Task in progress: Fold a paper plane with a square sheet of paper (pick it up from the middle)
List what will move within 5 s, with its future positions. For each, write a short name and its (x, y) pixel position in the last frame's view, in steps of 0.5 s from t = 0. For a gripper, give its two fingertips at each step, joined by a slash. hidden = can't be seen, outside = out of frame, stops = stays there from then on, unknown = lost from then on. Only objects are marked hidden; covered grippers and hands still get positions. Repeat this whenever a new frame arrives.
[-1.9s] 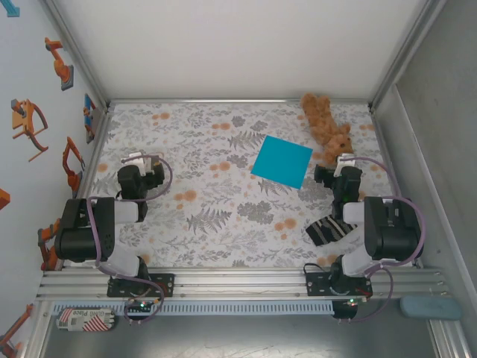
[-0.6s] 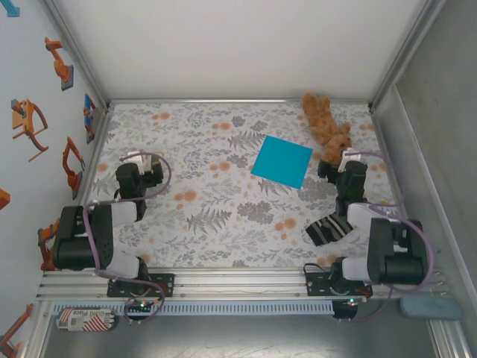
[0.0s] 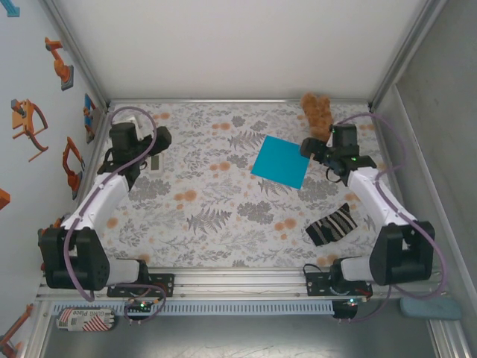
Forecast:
square teal paper sheet: (282, 161) (282, 161) (282, 161) (260, 176) (249, 188) (249, 188) (249, 188) (249, 188) (248, 186) (245, 183) (240, 183)
robot's left gripper: (142, 142)/(165, 133) (177, 154)/(196, 145) (194, 155)/(212, 146) (191, 158)/(210, 148) (194, 170)/(213, 160) (220, 179)/(242, 170) (223, 183)/(243, 174) (227, 181)/(246, 172) stops
robot's right gripper: (306, 146)/(330, 155) (276, 147)/(298, 152) (267, 156)/(288, 159) (249, 174)/(266, 172) (240, 170)/(258, 171) (259, 177)/(277, 182) (259, 173)/(270, 177) (262, 175)/(273, 179) (260, 180)/(271, 185) (256, 178)/(266, 183) (244, 179)/(252, 183)

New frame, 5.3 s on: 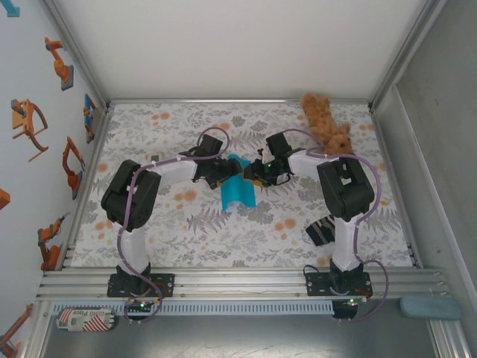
square teal paper sheet: (238, 181) (239, 186) (233, 170) (236, 161) (240, 152) (242, 149) (243, 153) (242, 160) (236, 164) (252, 163) (243, 172)
robot's left gripper: (224, 181)/(240, 173) (225, 182)/(232, 178) (228, 163)/(233, 161) (236, 141)/(239, 138) (235, 140)/(238, 137) (233, 144)/(236, 141) (232, 149)/(236, 145) (220, 165)/(233, 153) (201, 164)/(217, 151) (195, 167)/(212, 154) (197, 172)/(213, 159)
robot's right gripper: (244, 179)/(251, 182) (251, 179)/(258, 182) (262, 154)/(270, 160) (251, 139)/(258, 148) (248, 141)/(253, 147) (252, 145)/(254, 147) (254, 149)/(254, 149) (254, 156)/(254, 156) (238, 150)/(238, 150) (261, 150)/(261, 150) (236, 159)/(236, 159)

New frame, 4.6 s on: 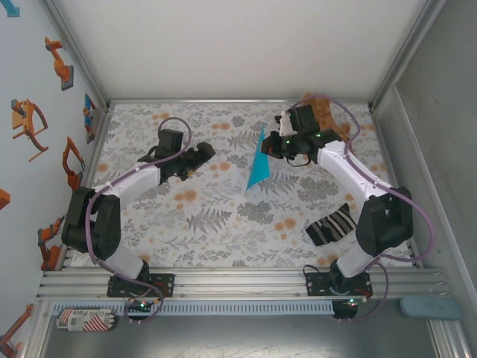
square teal paper sheet: (259, 163) (238, 174) (240, 178) stops
robot's left gripper: (195, 167)/(213, 154) (197, 173)/(213, 160) (216, 183)/(231, 173) (224, 188)/(236, 179) (230, 183)/(240, 176) (230, 184)/(239, 179) stops
robot's right gripper: (261, 150)/(261, 150) (236, 163)/(236, 163) (242, 177)/(242, 177) (245, 176)/(245, 176) (245, 178)/(245, 178) (245, 176)/(247, 177) (266, 160)/(273, 163) (267, 161)/(274, 165) stops

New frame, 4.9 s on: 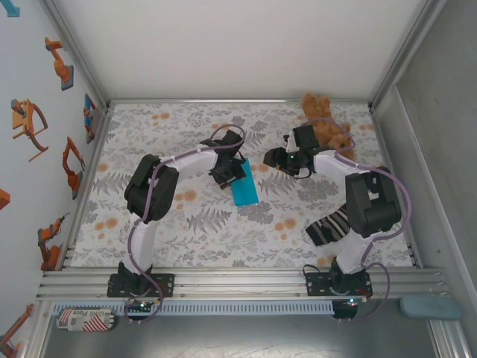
robot's left gripper: (229, 187)/(241, 182) (229, 187)/(241, 182) (229, 187)/(241, 182) (229, 187)/(240, 183) (229, 188)/(239, 184) (229, 188)/(239, 183) (229, 188)/(239, 183) (229, 188)/(239, 183) (229, 188)/(239, 183) (229, 186)/(240, 181) (211, 191)/(228, 185)
robot's right gripper: (265, 162)/(275, 167) (265, 162)/(275, 167) (264, 162)/(275, 168) (264, 164)/(274, 169) (262, 171)/(272, 177) (259, 172)/(268, 178) (254, 179)/(256, 180) (250, 179)/(250, 179) (249, 185)/(249, 185) stops

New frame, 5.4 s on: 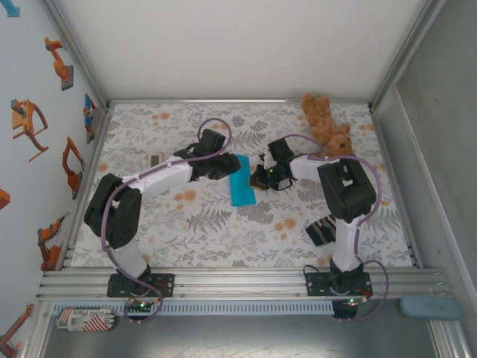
robot's left gripper: (230, 170)/(238, 167) (244, 179)/(247, 178) (239, 179)/(242, 178) (236, 180)/(238, 179) (234, 180)/(237, 179) (223, 177)/(225, 176) (240, 181)/(243, 180) (240, 190)/(243, 189) (238, 192)/(241, 191) (227, 191)/(229, 190) (233, 187)/(235, 186)

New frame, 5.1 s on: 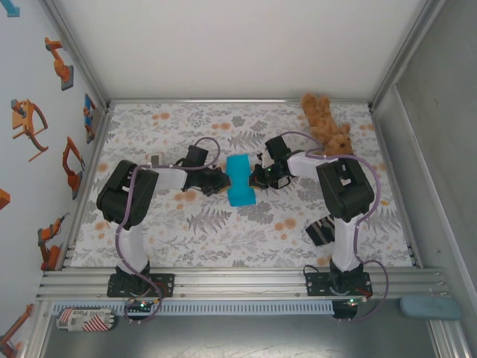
robot's left gripper: (229, 187)/(231, 186) (228, 182)/(230, 181) (237, 195)/(239, 194) (223, 204)/(225, 203) (239, 199)/(241, 199) (229, 206)/(231, 205) (234, 180)/(236, 179) (227, 174)/(229, 173) (233, 162)/(235, 161) (235, 168)/(237, 167) (229, 164)/(231, 163)

